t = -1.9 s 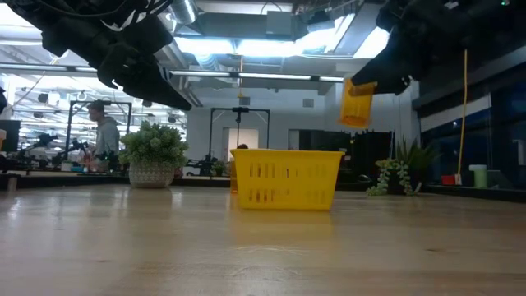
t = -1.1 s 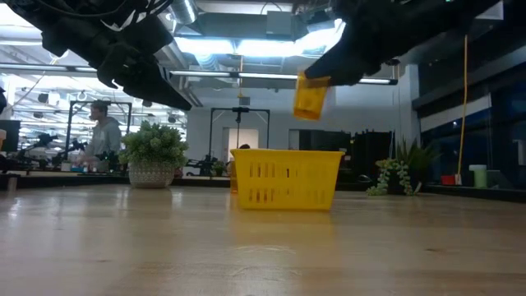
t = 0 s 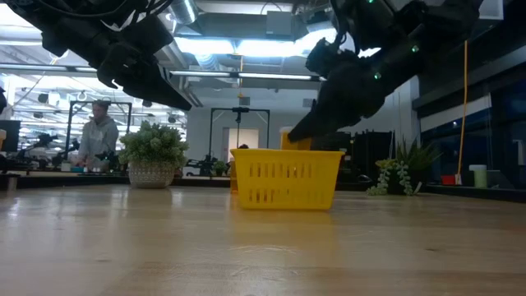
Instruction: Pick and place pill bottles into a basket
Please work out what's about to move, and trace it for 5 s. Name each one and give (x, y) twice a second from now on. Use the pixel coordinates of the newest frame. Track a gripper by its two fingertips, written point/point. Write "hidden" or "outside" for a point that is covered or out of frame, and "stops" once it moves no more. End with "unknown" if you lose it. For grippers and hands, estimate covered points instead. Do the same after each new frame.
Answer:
small amber pill bottle: (294, 152) (291, 168) (290, 170) (290, 171) (289, 176) stops
robot's left gripper: (190, 108)/(190, 108) (190, 108)/(190, 108) (190, 108)/(190, 108) (190, 108)/(190, 108) (190, 108)/(190, 108) (190, 108)/(190, 108) (190, 108)/(190, 108) (190, 108)/(190, 108) (174, 106)/(174, 106) (173, 104)/(173, 104) (130, 61)/(130, 61)
robot's right gripper: (289, 144)/(288, 145) (285, 160)/(285, 160) (285, 161)/(285, 160) (285, 160)/(285, 160) (285, 161)/(285, 160) (285, 162)/(285, 159) (279, 143)/(278, 143) (295, 58)/(289, 68) (320, 73)/(319, 74) (321, 79)/(321, 79) (322, 78)/(321, 78)

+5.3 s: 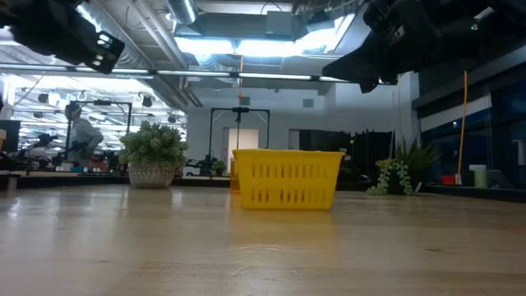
robot's left gripper: (92, 58)/(91, 58) (106, 64)/(91, 57) (142, 78)/(133, 67) (143, 72)/(129, 62) (141, 74)/(120, 66) (145, 79)/(115, 75) (95, 93)/(49, 71) (53, 113)/outside outside outside (14, 176)/outside

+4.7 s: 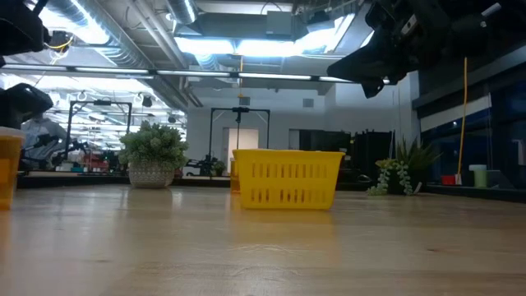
large amber pill bottle: (3, 168) (4, 168) (4, 167) (4, 167) (4, 166) (11, 154) (95, 95) (173, 69) (223, 73) (254, 98) (257, 132)
robot's left gripper: (8, 158)/outside (19, 176)/outside (33, 168)/outside (17, 165)/outside (18, 165)/outside (34, 155)/outside (120, 98)/(95, 86) (185, 71)/(177, 55) (230, 77)/(227, 63) (260, 98)/(260, 90) (263, 129)/(264, 127)

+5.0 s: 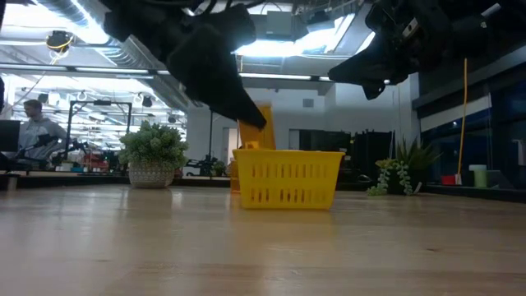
large amber pill bottle: (257, 132) (258, 137) (258, 143) (257, 147) (257, 150) (258, 154) (258, 156) (262, 163) (267, 175) stops
robot's left gripper: (263, 128)/(263, 125) (264, 133)/(265, 134) (265, 134)/(265, 134) (264, 140)/(264, 142) (265, 141)/(265, 142) (264, 149)/(264, 152) (264, 147)/(264, 150) (261, 148)/(262, 152) (260, 149)/(261, 153) (259, 149)/(259, 152) (254, 149)/(252, 152)

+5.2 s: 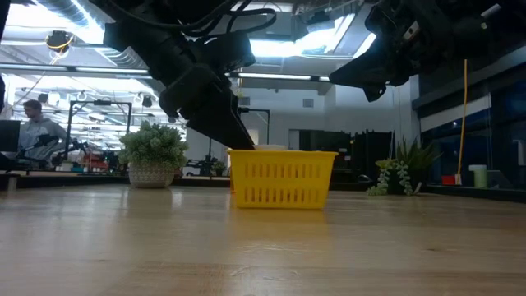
robot's left gripper: (253, 150)/(252, 153) (249, 120)/(247, 119) (280, 90)/(277, 84) (267, 102)/(263, 100) (227, 82)/(227, 82) (202, 106)/(202, 106) (204, 113)/(204, 113) (204, 113)/(204, 113) (203, 114)/(204, 113) (203, 115)/(206, 110) (217, 131)/(223, 130)
robot's right gripper: (331, 82)/(330, 83) (331, 83)/(330, 84) (331, 83)/(330, 84) (331, 83)/(330, 84) (331, 84)/(331, 85) (329, 79)/(328, 80) (325, 80)/(325, 81) (321, 90)/(321, 90) stops

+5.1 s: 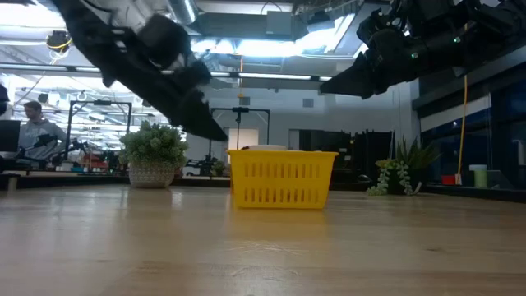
small amber pill bottle: (239, 175) (239, 175) (239, 175) (239, 175) (239, 175) (239, 175) (240, 165) (243, 129) (246, 82) (252, 51) (257, 43)
robot's left gripper: (220, 140)/(227, 140) (231, 155)/(237, 157) (232, 167)/(239, 169) (240, 163)/(247, 166) (240, 163)/(247, 166) (240, 163)/(246, 165) (241, 162)/(247, 164) (238, 123)/(243, 121) (246, 81)/(245, 73) (251, 34)/(242, 17) (268, 60)/(261, 43)

